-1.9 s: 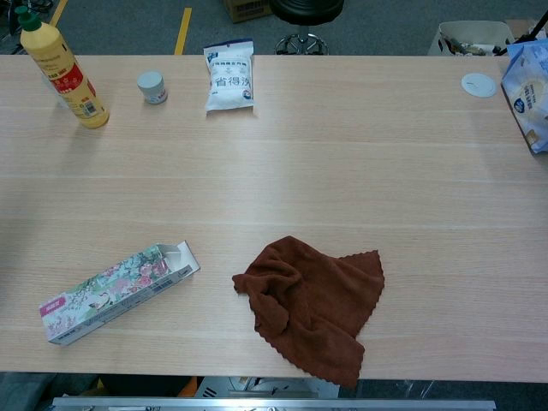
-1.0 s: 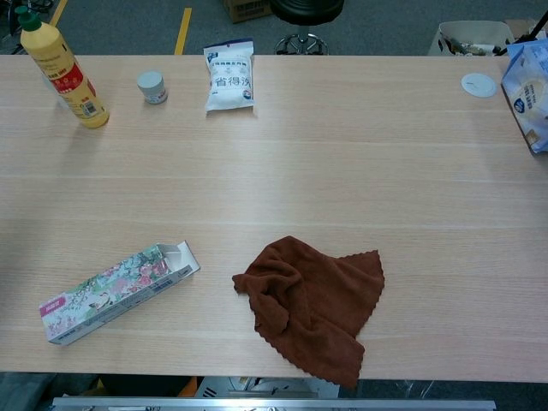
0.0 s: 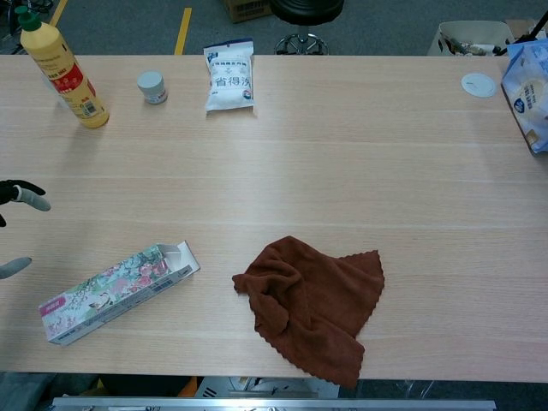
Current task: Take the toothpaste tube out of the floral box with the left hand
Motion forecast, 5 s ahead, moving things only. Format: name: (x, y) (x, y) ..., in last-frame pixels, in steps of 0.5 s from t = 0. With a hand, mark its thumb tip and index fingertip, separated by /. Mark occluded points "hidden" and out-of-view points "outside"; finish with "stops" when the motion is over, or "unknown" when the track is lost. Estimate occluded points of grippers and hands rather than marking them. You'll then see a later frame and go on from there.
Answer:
left robot hand: (30, 260)/(49, 208) (45, 271)/(63, 218) (52, 277)/(70, 225) (60, 285)/(79, 234) (72, 296)/(92, 245) (82, 309)/(103, 258) (88, 318)/(109, 262) (92, 323)/(111, 261) (94, 326)/(112, 262) (93, 326)/(113, 263) (93, 325)/(110, 268)

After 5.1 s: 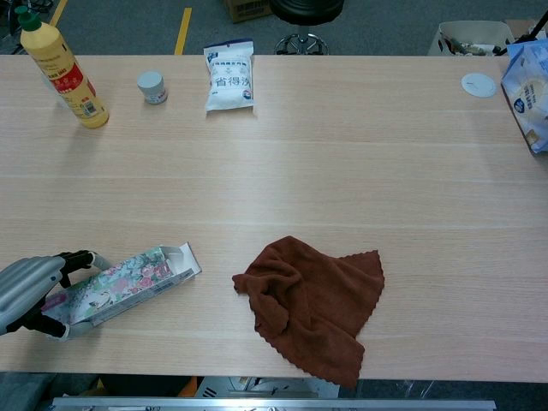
floral toothpaste box: (120, 291) (121, 283) (111, 257) (90, 205) (75, 174) (67, 164) (55, 131) (68, 162) (103, 204) (112, 214) (112, 214)
left robot hand: (93, 325)/(110, 269) (93, 316)/(110, 263) (83, 289)/(103, 237) (60, 235)/(82, 183) (48, 201)/(70, 151) (34, 188)/(66, 142) (15, 154)/(52, 108) (37, 188)/(61, 139) (52, 208)/(75, 152) (49, 183)/(60, 121) outside

